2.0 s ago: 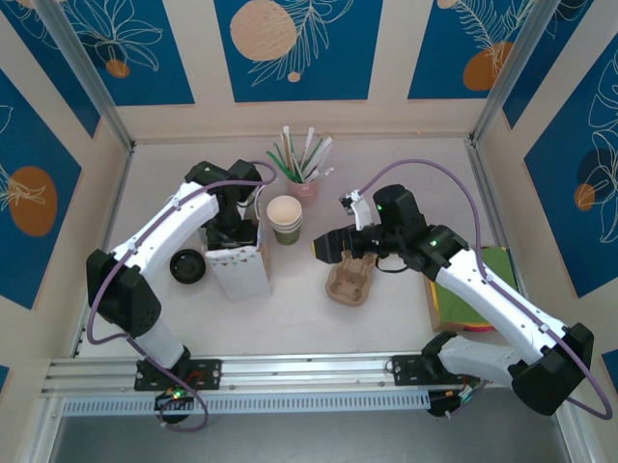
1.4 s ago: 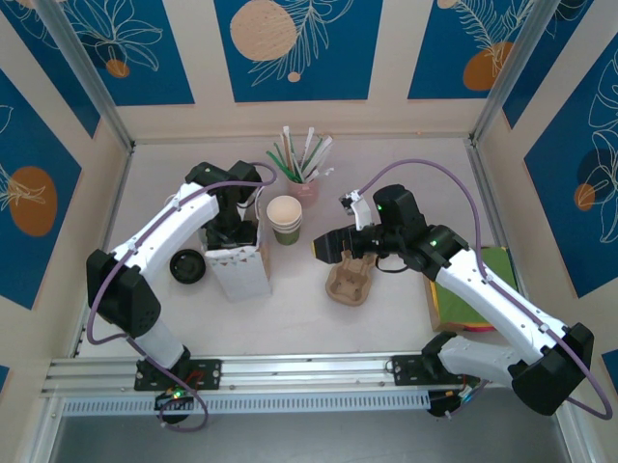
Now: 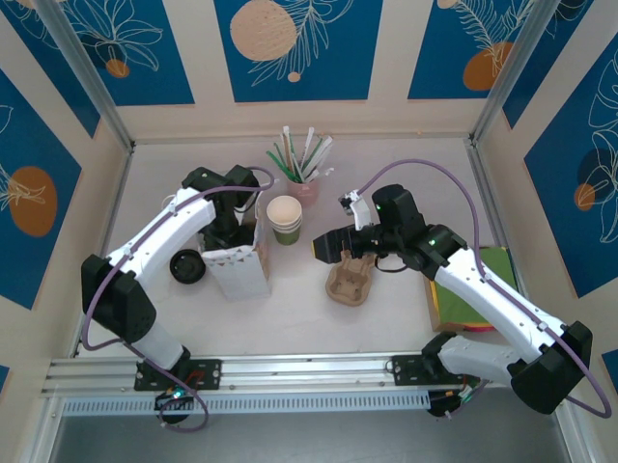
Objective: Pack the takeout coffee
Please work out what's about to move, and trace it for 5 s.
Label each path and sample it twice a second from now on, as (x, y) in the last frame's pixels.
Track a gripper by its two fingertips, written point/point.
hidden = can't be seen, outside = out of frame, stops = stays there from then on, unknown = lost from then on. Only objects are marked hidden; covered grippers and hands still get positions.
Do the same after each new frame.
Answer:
green coffee cup with black lid: (233, 249) (233, 249) (232, 247) (231, 244) (231, 242) (231, 241) (231, 237) (232, 226) (231, 217) (228, 218) (224, 219)
robot's left gripper: (223, 258)/(246, 258) (223, 258)/(246, 258) (223, 258)/(246, 258) (222, 251)/(245, 251) (220, 252)/(243, 252) (220, 252)/(243, 252) (219, 243)/(243, 243) (215, 222)/(239, 220) (212, 211)/(237, 209) (198, 214)/(224, 210) (185, 219)/(211, 214)

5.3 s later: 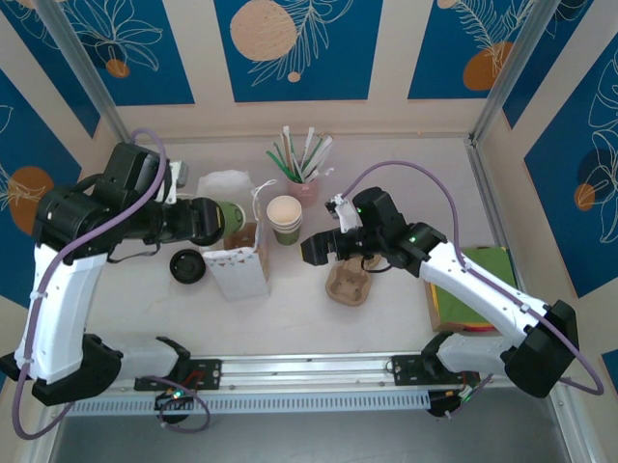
green coffee cup with black lid: (221, 220) (237, 229) (254, 229) (267, 228) (288, 240) (293, 255) (288, 271) (280, 282) (285, 281) (301, 287) (300, 289)
robot's left gripper: (187, 224)/(212, 219) (200, 236)/(223, 233) (222, 225)/(244, 222) (240, 226)/(263, 225) (269, 231)/(293, 234) (296, 240)/(320, 246) (293, 254)/(315, 261) (270, 270)/(291, 278) (274, 269)/(296, 276) (290, 275)/(311, 282) (288, 278)/(311, 287)
robot's right gripper: (302, 250)/(328, 242) (303, 249)/(330, 241) (308, 255)/(336, 248) (306, 257)/(333, 251) (337, 251)/(367, 250) (368, 248)/(398, 252) stops

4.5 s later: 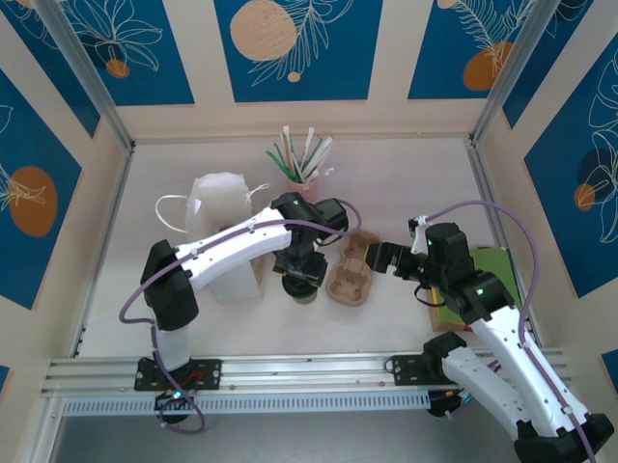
robot's right gripper: (370, 251)/(401, 256) (368, 251)/(397, 256) (364, 254)/(392, 259) (362, 257)/(389, 261) (356, 262)/(382, 265) stops

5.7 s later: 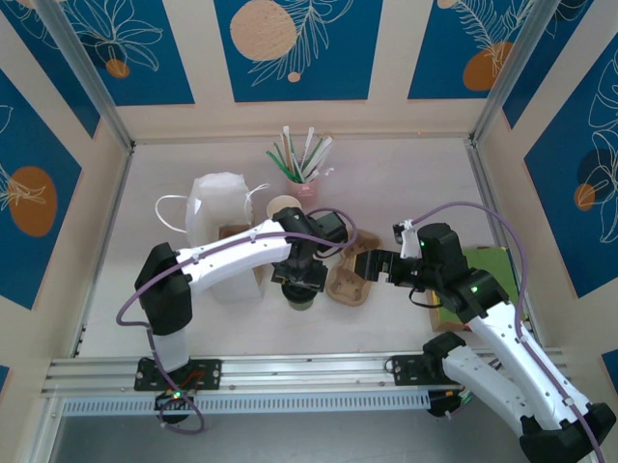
green coffee cup with black lid: (299, 292) (301, 291) (303, 273) (295, 245) (268, 228) (240, 212) (230, 214) (219, 215) (220, 223) (224, 232) (226, 239)
robot's left gripper: (287, 282)/(312, 288) (289, 281)/(312, 287) (293, 266)/(317, 271) (280, 234)/(307, 239) (250, 214)/(279, 216) (212, 216)/(241, 217) (191, 219)/(219, 217) (190, 222)/(219, 219) (193, 223)/(221, 219) (204, 227)/(230, 224) (211, 239)/(236, 237)
robot's right gripper: (356, 262)/(382, 265) (355, 262)/(382, 265) (354, 261)/(381, 264) (350, 256)/(374, 257) (324, 256)/(345, 247) (313, 254)/(334, 243) (305, 255)/(327, 244) (304, 255)/(327, 244) (305, 255)/(327, 243) (302, 253)/(326, 241) (302, 249)/(326, 238)

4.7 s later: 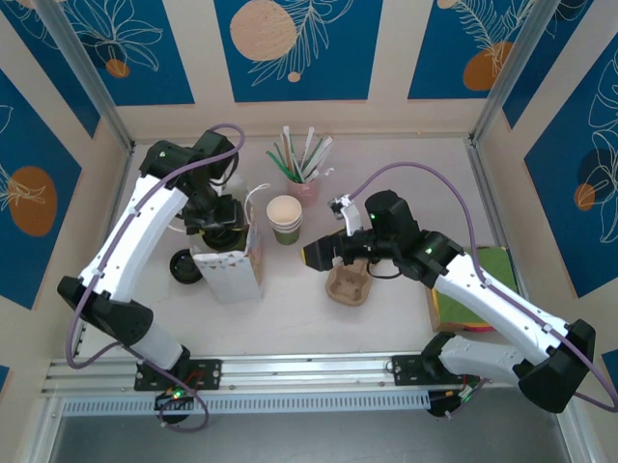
robot's left gripper: (208, 230)/(233, 227) (212, 243)/(237, 241) (215, 243)/(239, 241) (215, 245)/(239, 244) stops

